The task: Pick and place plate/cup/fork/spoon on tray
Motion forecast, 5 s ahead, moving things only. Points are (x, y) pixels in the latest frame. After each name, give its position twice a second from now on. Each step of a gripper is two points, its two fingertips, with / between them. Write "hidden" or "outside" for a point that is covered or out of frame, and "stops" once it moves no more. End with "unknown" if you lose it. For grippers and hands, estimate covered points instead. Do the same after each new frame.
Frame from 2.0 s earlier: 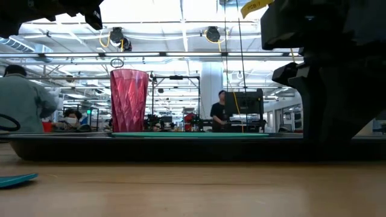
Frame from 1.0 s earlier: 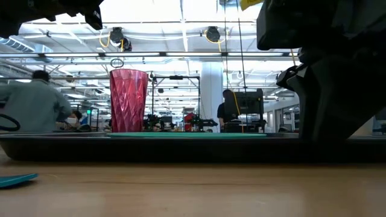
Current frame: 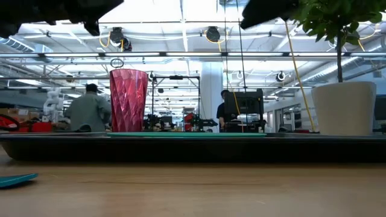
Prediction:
robot's left gripper: outside (124, 18)/(124, 18) (125, 20)/(125, 19) (136, 67)/(137, 67) (140, 95)/(140, 95) (143, 108)/(142, 106) (142, 121)/(139, 119) (140, 129)/(138, 129) (138, 138)/(137, 138) (138, 140)/(138, 140) (135, 122)/(135, 122)
robot's right gripper: (239, 10)/(239, 20) (206, 8)/(209, 8) (210, 40)/(211, 36) (230, 21)/(231, 20) (243, 24)/(244, 22) (242, 35)/(244, 32) stops

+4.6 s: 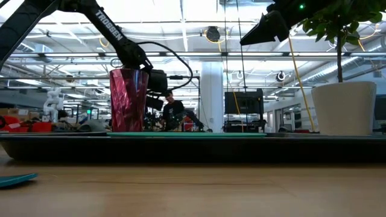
fork with wooden handle: hidden hidden (188, 36) (192, 43) (203, 37) (212, 35) (223, 49) (240, 66) (259, 75) (282, 87) (297, 120)
robot's left gripper: (137, 140)/(137, 140) (138, 113)/(138, 113) (162, 60)/(162, 61) (182, 46)/(181, 46) (195, 35)/(194, 36) (200, 30)/(199, 31) (201, 25)/(198, 29) outside outside outside outside
robot's right gripper: (241, 37)/(242, 35) (240, 36)/(242, 34) (239, 32)/(241, 32) (238, 9)/(240, 17) (218, 21)/(220, 32) (211, 22)/(213, 32) (216, 41)/(217, 42) (239, 69)/(239, 71) (258, 75)/(259, 77) (276, 85)/(278, 88) (287, 118)/(289, 121)

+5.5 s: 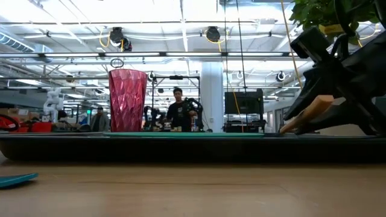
green plate: (183, 135) (183, 135) (183, 135) (183, 135) (183, 135) (183, 135) (183, 135) (183, 135) (182, 135) (174, 135) (165, 135)
fork with wooden handle: (300, 121) (297, 131) (292, 140) (292, 140) (289, 141) (289, 141) (289, 141) (289, 141) (289, 141) (286, 141) (283, 141)
robot's left gripper: outside outside outside outside outside outside outside outside stops
robot's right gripper: (281, 113)/(290, 124) (275, 115)/(290, 133) (276, 123)/(292, 141) (277, 123)/(293, 140) (280, 80)/(288, 97) (267, 65)/(266, 71) (262, 113)/(256, 107) (253, 118)/(248, 112) (247, 130)/(242, 122) (244, 131)/(239, 123) (237, 127)/(233, 121)

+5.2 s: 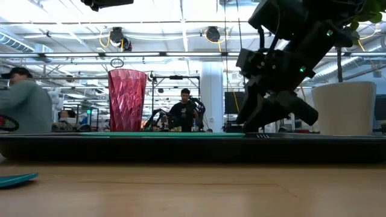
metal spoon with teal handle: (14, 180) (14, 180) (14, 180) (14, 180) (14, 180) (14, 180) (15, 181) (25, 186) (73, 189) (156, 182) (240, 175)
robot's left gripper: (133, 1)/(133, 0) (133, 2)/(133, 2) (132, 4)/(132, 4) (129, 6)/(129, 6) (123, 22)/(123, 22) (104, 43)/(104, 43) (102, 43)/(102, 42) (102, 43)/(102, 42) (99, 47)/(98, 47) (94, 44)/(93, 44) (94, 44)/(93, 43)
robot's right gripper: (237, 125)/(234, 118) (274, 113)/(273, 112) (273, 99)/(272, 104) outside outside outside outside (36, 189)/(57, 180) outside outside outside

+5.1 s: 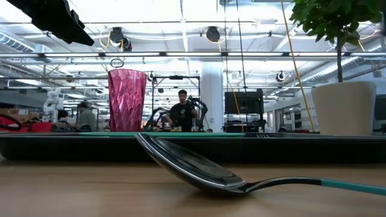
metal spoon with teal handle: (256, 174) (256, 174) (262, 171) (277, 178) (296, 14) (299, 102) (305, 119) (312, 135) (314, 138) stops
robot's left gripper: (94, 44)/(93, 43) (91, 47)/(91, 47) (92, 47)/(91, 46) (97, 37)/(97, 37) (96, 38)/(96, 37) (92, 51)/(92, 51) (89, 43)/(89, 43) (89, 40)/(89, 40) stops
robot's right gripper: outside/(382, 31) (334, 141)/(313, 145) (342, 176)/(328, 172) outside (312, 10)/(312, 10) (293, 100)/(293, 100) (301, 116)/(301, 116) (309, 131)/(309, 131) (305, 141)/(305, 141) (299, 139)/(307, 142) (294, 131)/(308, 135)

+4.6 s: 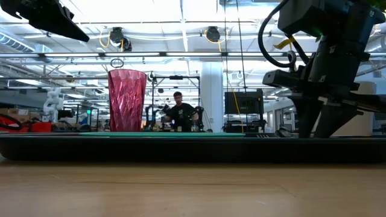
fork with wooden handle: (282, 141) (282, 141) (282, 141) (282, 141) (282, 141) (282, 141) (282, 141) (282, 141) (282, 141) (280, 141) (271, 141)
robot's left gripper: (89, 40)/(89, 40) (89, 40)/(89, 40) (90, 38)/(90, 38) (101, 11)/(101, 11) outside outside outside outside stops
robot's right gripper: (298, 139)/(308, 142) (292, 125)/(306, 130) (271, 81)/(280, 88) outside outside/(228, 2) (244, 90)/(251, 91) (260, 92)/(269, 93) (269, 116)/(280, 116) (265, 134)/(278, 135) (264, 137)/(277, 138) (258, 136)/(270, 138)

